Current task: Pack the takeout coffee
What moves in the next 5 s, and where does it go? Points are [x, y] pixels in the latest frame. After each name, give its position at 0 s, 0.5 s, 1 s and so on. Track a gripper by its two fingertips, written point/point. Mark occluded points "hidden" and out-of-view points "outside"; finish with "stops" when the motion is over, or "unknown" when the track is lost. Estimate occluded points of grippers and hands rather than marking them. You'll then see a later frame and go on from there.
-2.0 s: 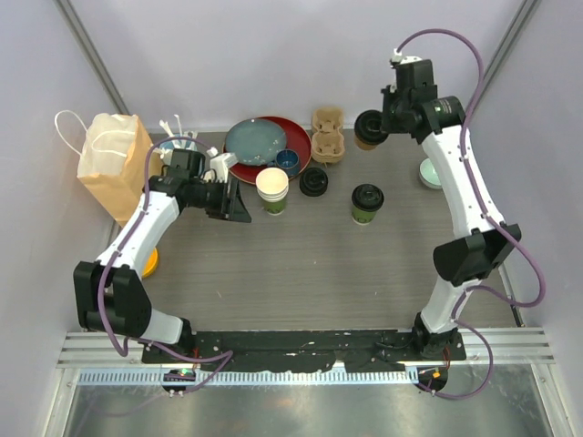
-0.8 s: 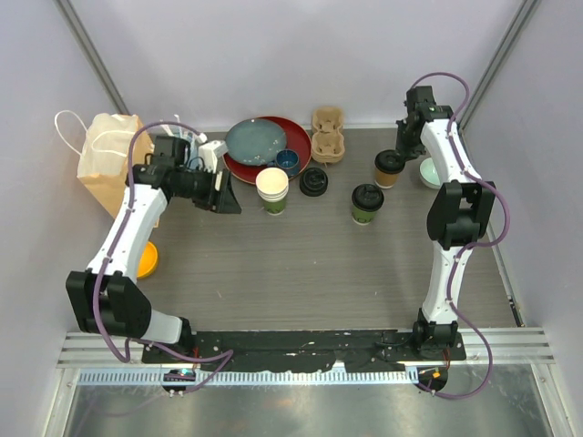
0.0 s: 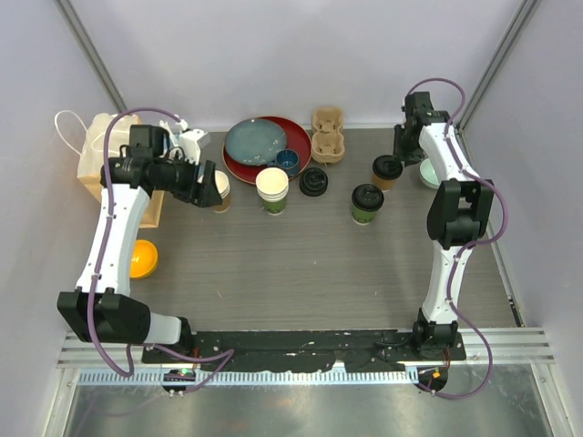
brown paper bag: [118, 170] [118, 170] [118, 170] [120, 170] [107, 138] [145, 76] [258, 172] [299, 254] [285, 257] stops
robot's left gripper: [204, 193]/[222, 200] [146, 168]/[178, 178] [95, 162]/[130, 169] [120, 168]/[135, 170] [125, 158]/[125, 158] [158, 99]/[158, 99] [269, 205]/[269, 205] [268, 264]/[268, 264] [256, 265]/[256, 266] [255, 202]/[261, 247] [183, 159]/[215, 172]
robot's right gripper: [396, 164]/[404, 165] [397, 141]/[412, 142] [396, 142]/[411, 143] [399, 147]/[415, 148] [400, 155]/[416, 156] [403, 153]/[419, 153] [404, 152]/[420, 153] [405, 153]/[421, 153] [404, 153]/[420, 153] [381, 136]/[396, 135] [336, 132]/[349, 125]

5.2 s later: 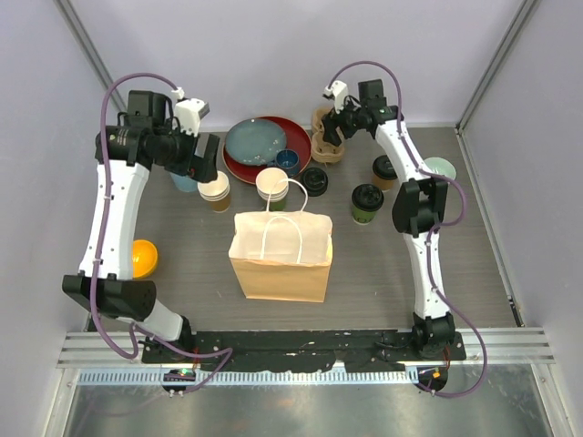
cardboard cup carrier: [328, 134] [328, 134] [327, 133] [326, 134] [326, 135] [325, 135] [325, 131] [331, 114] [346, 91] [370, 81] [359, 116]
robot's left gripper: [186, 165]/[217, 176] [191, 167]/[221, 177] [192, 167]/[221, 177] [193, 166]/[222, 177] [193, 167]/[222, 178] [194, 168]/[222, 178] [194, 168]/[222, 179] [198, 170]/[226, 182] [230, 158]/[249, 182] [250, 190]/[256, 218] [247, 222]/[247, 222]
robot's right gripper: [324, 140]/[336, 124] [319, 139]/[325, 132] [321, 134]/[321, 134] [322, 116]/[324, 114] [317, 130]/[328, 123] [318, 130]/[319, 129] [321, 128]/[321, 128] [326, 107]/[326, 107] [353, 74]/[353, 74] [378, 70]/[379, 70] [376, 98]/[377, 98]

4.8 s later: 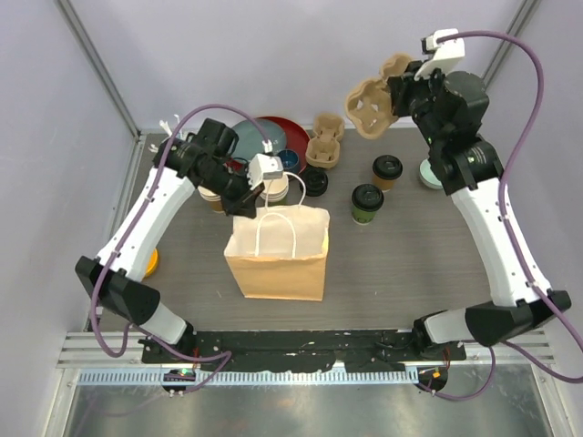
brown paper bag: [278, 252] [272, 243] [279, 246] [284, 241] [287, 237] [286, 238] [289, 240] [285, 240] [283, 239] [287, 238] [285, 245]
cardboard cup carrier: [380, 96] [311, 161] [272, 196] [287, 214] [289, 231] [290, 238] [291, 249] hidden hidden hidden hidden
robot's left gripper: [256, 216]/[256, 216] [242, 227]/[242, 227] [251, 226]/[251, 226] [252, 226]/[252, 226] [255, 226]/[255, 226] [259, 223]/[259, 223] [252, 217]/[252, 217] [253, 220]/[254, 220] [251, 217]/[251, 217] [251, 217]/[251, 218] [249, 225]/[249, 225]
robot's right gripper: [390, 80]/[391, 79] [321, 140]/[322, 140] [277, 180]/[278, 180] [295, 208]/[295, 208] [290, 224]/[291, 224] [284, 230]/[284, 230] [292, 246]/[292, 245] [291, 250]/[291, 250] [285, 254]/[291, 251] [278, 253]/[300, 240] [268, 219]/[292, 204]

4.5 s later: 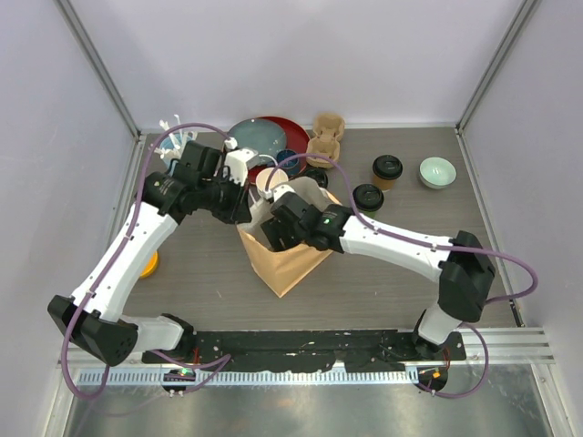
brown coffee cup with black lid: [386, 173] [386, 173] [386, 173] hidden [386, 173] [386, 173] [386, 173] [386, 173] [386, 171] [395, 154] [352, 159]
brown paper bag: [287, 238] [285, 246] [284, 251] stops
robot's left gripper: [251, 218]/[251, 218] [249, 225]/[249, 225] [250, 230]/[250, 231] [249, 234]/[250, 234] stops
robot's right gripper: [278, 250]/[300, 236] [266, 217]/[291, 202] [254, 212]/[275, 191] [319, 142]/[348, 134] [380, 145]/[407, 146] [396, 160]/[410, 162] [394, 154]/[404, 155] [396, 162]/[402, 162] [399, 164]/[400, 164] [406, 155]/[407, 155] [367, 137]/[369, 137]

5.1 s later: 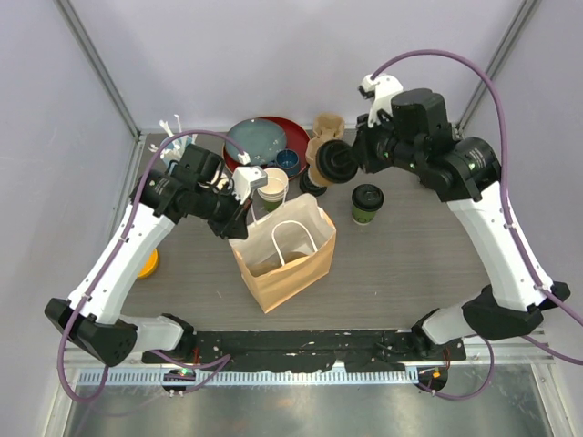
brown coffee cup with black lid: [332, 164] [302, 215] [299, 229] [299, 245] [302, 253] [303, 254] [306, 254] [306, 253] [306, 251] [301, 249] [297, 249]
robot's left gripper: [247, 235]/[248, 235] [248, 235]/[248, 235] [251, 236]/[251, 236] [252, 232]/[252, 232] [251, 230]/[251, 231] [251, 228]/[251, 228] [252, 224]/[252, 224] [257, 229]/[257, 229] [254, 231]/[254, 232] [249, 234]/[249, 234] [247, 238]/[247, 238]
robot's right gripper: [351, 153]/[352, 152] [312, 200]/[314, 199] [309, 218]/[310, 217] [308, 232]/[309, 231] [314, 243]/[315, 242] [312, 244]/[313, 243] [315, 243]/[316, 242] [315, 241]/[318, 239] [303, 247]/[323, 231] [294, 236]/[317, 219] [283, 229]/[305, 211]

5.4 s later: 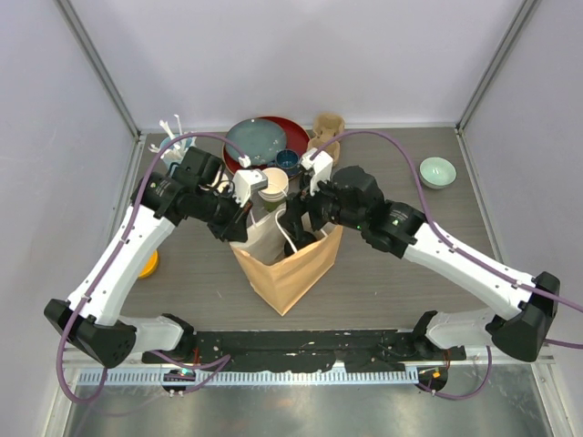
green coffee cup with black lid: hidden hidden [366, 204] [366, 204] [366, 204] [366, 204] [366, 204] [365, 204] [340, 202] [312, 200] [285, 198]
robot's left gripper: [247, 238]/[247, 239] [247, 238]/[247, 238] [245, 238]/[245, 238] [244, 238]/[244, 239] [244, 239]/[244, 239] [244, 239]/[244, 239] [244, 239]/[244, 239] [244, 239]/[244, 239] [242, 237]/[246, 241] [234, 228]/[242, 236] [238, 238]/[238, 238]
robot's right gripper: [279, 220]/[301, 201] [272, 228]/[289, 204] [314, 167]/[345, 153] [376, 183]/[393, 184] [379, 191]/[389, 191] [376, 190]/[384, 189] [377, 192]/[383, 191] [381, 194]/[381, 194] [394, 153]/[395, 153] [321, 168]/[321, 168] [297, 185]/[298, 185]

